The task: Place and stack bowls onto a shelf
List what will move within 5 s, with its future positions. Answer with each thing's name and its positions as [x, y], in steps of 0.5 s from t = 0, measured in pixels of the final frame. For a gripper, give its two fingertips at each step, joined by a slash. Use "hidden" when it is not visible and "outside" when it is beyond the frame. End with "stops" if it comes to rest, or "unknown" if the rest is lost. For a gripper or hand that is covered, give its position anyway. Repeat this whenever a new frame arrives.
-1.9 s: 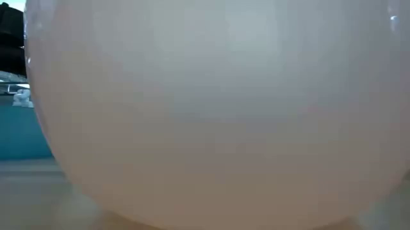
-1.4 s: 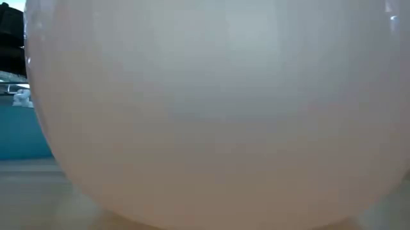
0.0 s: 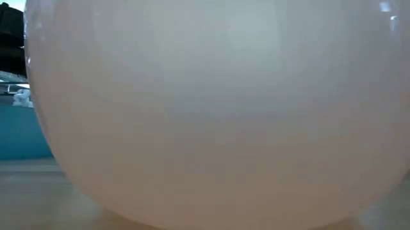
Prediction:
black gripper: outside outside outside outside [53, 76]/[68, 72] [48, 88]/[67, 84] [51, 90]/[70, 88] [53, 89]/[73, 86] [52, 75]/[71, 73] [49, 68]/[68, 68] [51, 69]/[70, 69]

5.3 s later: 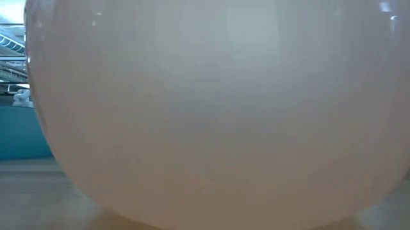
teal bowl: [23, 133] [23, 133] [23, 133] [23, 133] [23, 133] [23, 133] [19, 103] [14, 74] hidden hidden hidden
black gripper: [54, 70]/[72, 70] [43, 92]/[60, 92] [40, 104]/[54, 104] [41, 107]/[53, 107] [39, 117]/[49, 116] [37, 126]/[44, 125] [33, 97]/[38, 97] [29, 65]/[34, 65] outside outside outside

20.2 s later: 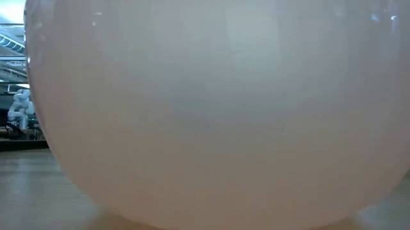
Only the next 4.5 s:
pink bowl: [224, 104] [224, 104] [224, 104] [224, 104] [224, 104] [224, 104] [224, 104] [237, 106] [242, 95] [230, 64]

